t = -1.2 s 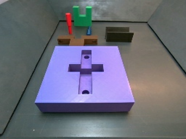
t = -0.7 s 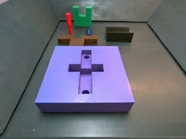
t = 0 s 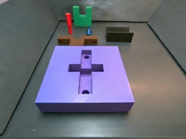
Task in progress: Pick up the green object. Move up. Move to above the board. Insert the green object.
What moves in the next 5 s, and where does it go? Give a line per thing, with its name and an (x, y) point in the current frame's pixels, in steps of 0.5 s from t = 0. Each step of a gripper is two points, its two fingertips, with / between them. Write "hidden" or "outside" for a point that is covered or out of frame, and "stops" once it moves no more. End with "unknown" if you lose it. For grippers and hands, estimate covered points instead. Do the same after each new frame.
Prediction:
green U-shaped block: (83, 17) (83, 17) (83, 17) (83, 17) (85, 17) (85, 17) (85, 17) (86, 13) hidden hidden hidden
gripper: outside (98, 1)/outside (99, 6)/(84, 5) (99, 12)/(84, 10) (95, 14)/(88, 13) (95, 14)/(89, 13) (95, 14)/(89, 13) (96, 14)/(89, 13) (96, 1)/(89, 0) outside outside

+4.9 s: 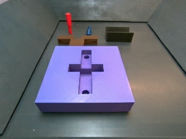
green U-shaped block: hidden hidden hidden hidden (75, 7) (79, 30) (87, 40) (89, 45) (88, 50) (86, 53) (90, 52)
gripper: outside outside outside outside outside (103, 25)/(87, 25) (111, 34)/(95, 34) (110, 38)/(95, 38) (108, 44)/(93, 45) (105, 46)/(91, 47) (110, 45)/(96, 46)

